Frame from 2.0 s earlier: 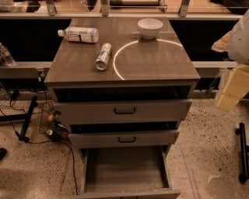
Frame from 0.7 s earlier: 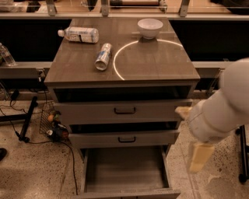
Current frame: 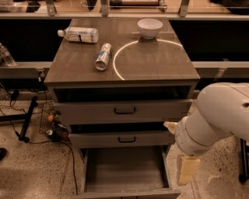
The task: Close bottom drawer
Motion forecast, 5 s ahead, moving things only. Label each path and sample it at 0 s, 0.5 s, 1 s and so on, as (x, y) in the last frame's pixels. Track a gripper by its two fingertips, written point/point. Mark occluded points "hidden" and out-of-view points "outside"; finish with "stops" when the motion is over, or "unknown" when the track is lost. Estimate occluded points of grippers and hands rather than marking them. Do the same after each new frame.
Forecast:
robot gripper with yellow fingers: (165, 124)/(182, 183) (161, 129)/(177, 187) (148, 144)/(161, 196) (142, 149)/(153, 197) (136, 155)/(146, 197) (138, 156)/(144, 197) (142, 159)/(146, 197) (143, 165)/(147, 197) (144, 171)/(148, 197) (139, 178)/(141, 197) (138, 180)/(139, 195)

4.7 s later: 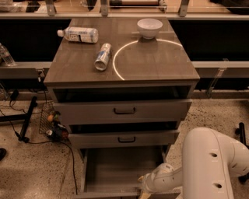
robot gripper with yellow fingers: (138, 180)/(140, 197) (138, 180)/(139, 193) (137, 180)/(138, 191) (137, 180)/(138, 190) (137, 180)/(138, 190) (136, 166)/(139, 195) (135, 163)/(139, 195) (133, 167)/(138, 194) (133, 173)/(137, 193) stops

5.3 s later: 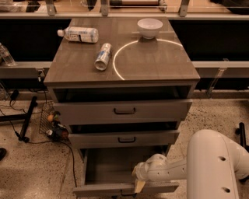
grey drawer with black handle: (126, 170) (126, 170) (126, 170) (126, 170) (126, 169) (126, 168) (125, 162) (125, 158) (125, 157) stops
robot gripper with yellow fingers: (133, 174)/(137, 192) (132, 164)/(135, 191) (135, 159)/(138, 192) (138, 159)/(141, 193) (139, 161)/(142, 190) (140, 163)/(142, 186) (140, 163)/(142, 175) (140, 162)/(141, 169) (140, 162)/(141, 167) (141, 161)/(142, 166) (141, 159)/(142, 164)

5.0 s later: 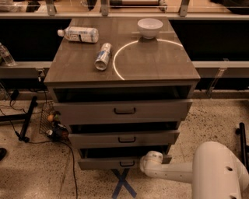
robot gripper with yellow fingers: (141, 159)/(142, 164) (141, 157)/(142, 161) (139, 154)/(140, 159) (139, 154)/(139, 158) (139, 154)/(139, 158) (139, 154)/(140, 158) (142, 154)/(143, 158) (144, 154)/(145, 158) (147, 155)/(148, 159) (156, 156)/(156, 160) (167, 157)/(166, 161)

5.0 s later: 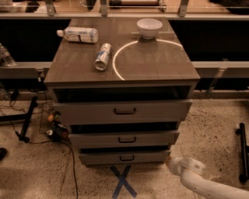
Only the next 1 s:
robot gripper with yellow fingers: (167, 157)/(166, 161) (177, 157)/(176, 160) (184, 157)/(182, 160)

